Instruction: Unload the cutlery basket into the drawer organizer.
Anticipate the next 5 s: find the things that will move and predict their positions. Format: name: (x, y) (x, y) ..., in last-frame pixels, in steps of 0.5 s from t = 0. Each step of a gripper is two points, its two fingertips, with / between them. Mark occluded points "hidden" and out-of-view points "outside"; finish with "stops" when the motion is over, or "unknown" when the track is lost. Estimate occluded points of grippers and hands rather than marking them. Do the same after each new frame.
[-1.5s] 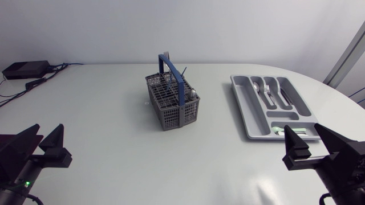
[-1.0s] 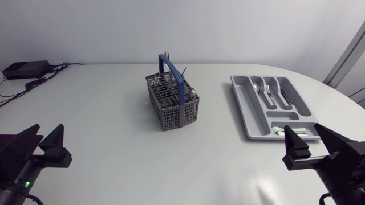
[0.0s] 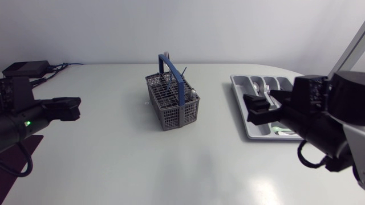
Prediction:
gray cutlery basket with blue handle: (173, 97) (173, 97) (173, 97) (174, 102) (177, 115) (177, 122) (176, 122) (175, 122) (172, 123) (168, 123) (167, 123)
blue chopstick: (168, 88) (168, 88) (168, 88) (170, 93) (173, 106) (173, 113) (171, 113) (170, 113) (166, 114) (162, 115) (160, 115)
blue chopstick: (178, 81) (178, 81) (178, 81) (178, 84) (179, 95) (180, 101) (179, 102) (179, 102) (180, 105) (182, 107) (183, 108)
metal spoon: (189, 102) hidden hidden hidden hidden hidden hidden (194, 132) (189, 134) (184, 138) (181, 139)
metal fork: (169, 69) (169, 69) (169, 69) (168, 72) (167, 82) (168, 88) (168, 88) (168, 88) (171, 88) (175, 89) (176, 89)
robot's left gripper: (62, 105)/(90, 103) (85, 100)/(110, 107) (96, 103)/(118, 114) (97, 104)/(119, 115) (104, 106)/(124, 119) (116, 112)/(134, 126) (138, 122)/(145, 128) (144, 117)/(149, 121) (143, 112)/(149, 116) (126, 97)/(132, 101) (130, 99)/(138, 113)
robot's right gripper: (241, 96)/(269, 93) (191, 106)/(214, 95) (171, 96)/(187, 88) (176, 90)/(180, 88) (189, 111)/(192, 109) (203, 102)/(221, 89) (224, 111)/(227, 110) (209, 123)/(210, 123) (193, 132)/(194, 131) (203, 124)/(210, 119) (198, 127)/(212, 115)

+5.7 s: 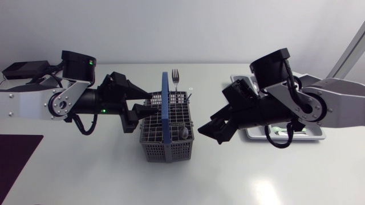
blue chopstick: (160, 115) (160, 115) (160, 115) (160, 115) (160, 115) (160, 114) (159, 113) (157, 99) (154, 60) (176, 48) (191, 64)
robot's left gripper: (153, 100)/(160, 120) (163, 98)/(169, 117) (168, 101)/(170, 109) (170, 106)/(171, 110) (166, 104)/(167, 108) (162, 102)/(163, 106) (161, 96)/(162, 100) (157, 81)/(158, 84) (150, 30)/(152, 34) outside (191, 32)/(193, 31)
robot's right gripper: (197, 133)/(211, 120) (198, 134)/(212, 121) (198, 136)/(212, 124) (197, 136)/(211, 124) (196, 137)/(210, 125) (196, 139)/(210, 127) (196, 140)/(210, 127) (196, 139)/(210, 127) (199, 126)/(214, 112) (203, 101)/(220, 85) (198, 87)/(212, 78)

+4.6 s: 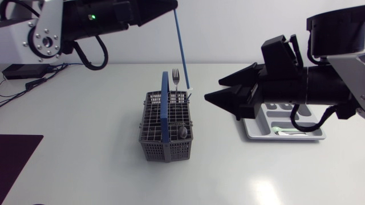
blue chopstick: (181, 48) (194, 68) (194, 68) (194, 68) (195, 61) (252, 79) (251, 93) (251, 107) (250, 115) stops
robot's left gripper: (178, 11)/(180, 11) (192, 33)/(193, 31) (192, 33)/(193, 31) (192, 33)/(193, 31) (186, 20)/(194, 11) (125, 24)/(141, 28) (116, 84)/(135, 98) (117, 108)/(137, 125) (124, 141)/(137, 166) (139, 152)/(144, 163) (148, 150)/(150, 155)
robot's right gripper: (203, 98)/(219, 83) (196, 87)/(210, 78) (186, 85)/(195, 79) (189, 85)/(192, 84) (195, 84)/(196, 83) (249, 93)/(250, 93) (252, 116)/(253, 116) (248, 114)/(258, 114) (210, 91)/(224, 89) (190, 83)/(193, 83) (182, 92)/(183, 92)

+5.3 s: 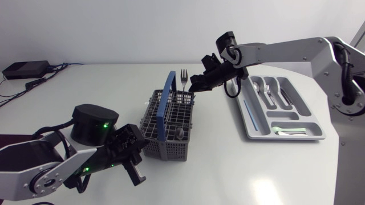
gray cutlery basket with blue handle: (167, 121) (168, 116) (174, 116) stops
blue chopstick: (187, 109) (191, 113) (195, 120) stops
metal spoon: (177, 140) (159, 135) (149, 126) (149, 122) hidden hidden hidden hidden hidden hidden hidden
metal fork: (183, 89) (196, 92) (209, 105) stops
robot's left gripper: (147, 146)/(149, 150) (137, 127)/(139, 131) (143, 112)/(145, 115) (143, 106)/(146, 109) (119, 100)/(126, 109) (136, 109)/(146, 121) (140, 114)/(150, 126) (138, 108)/(148, 120) stops
robot's right gripper: (187, 93)/(188, 94) (197, 99)/(198, 99) (204, 118)/(206, 118) (208, 119)/(209, 119) (215, 107)/(227, 105) (222, 106)/(237, 103) (226, 104)/(241, 101) (227, 106)/(242, 103) (227, 107)/(243, 104) (228, 110)/(243, 107) (222, 110)/(237, 104)

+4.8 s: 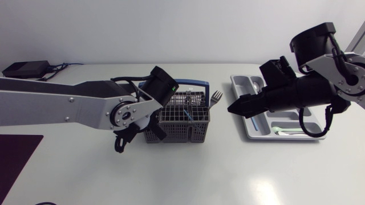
metal spoon: hidden hidden hidden hidden hidden (164, 107) (176, 111) (187, 115) (192, 116) stops
robot's left gripper: (139, 111)/(149, 122) (140, 111)/(150, 122) (143, 111)/(146, 114) (136, 95)/(139, 99) (134, 92)/(137, 96) (150, 91)/(154, 94) (168, 94)/(171, 96) (179, 104)/(182, 107) stops
robot's right gripper: (226, 111)/(241, 107) (204, 129)/(217, 118) (183, 139)/(195, 126) (175, 135)/(188, 123) (170, 129)/(183, 115) (178, 120)/(193, 104) (190, 130)/(205, 110) (192, 121)/(204, 106) (187, 120)/(194, 110) (186, 115)/(191, 109) (187, 114)/(189, 112)

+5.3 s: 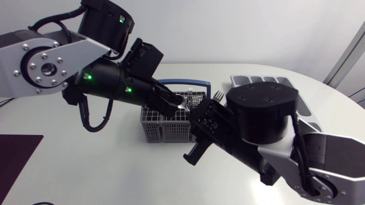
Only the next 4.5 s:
metal spoon: (193, 117) (201, 137) (208, 158) (211, 167) (211, 167) (211, 167) (211, 167) (211, 167) (212, 167) (224, 162)
robot's left gripper: (179, 106)/(182, 109) (171, 91)/(175, 93) (162, 84)/(181, 93) (159, 98)/(176, 114) (153, 110)/(168, 132) (151, 108)/(166, 131) (148, 107)/(164, 129) stops
robot's right gripper: (188, 114)/(189, 112) (198, 118)/(199, 117) (221, 124)/(222, 122) (221, 149)/(226, 141) (212, 152)/(221, 146) (210, 167)/(219, 161) (209, 168)/(216, 163) (210, 168)/(216, 164) (210, 166)/(213, 164) (221, 162)/(222, 161)

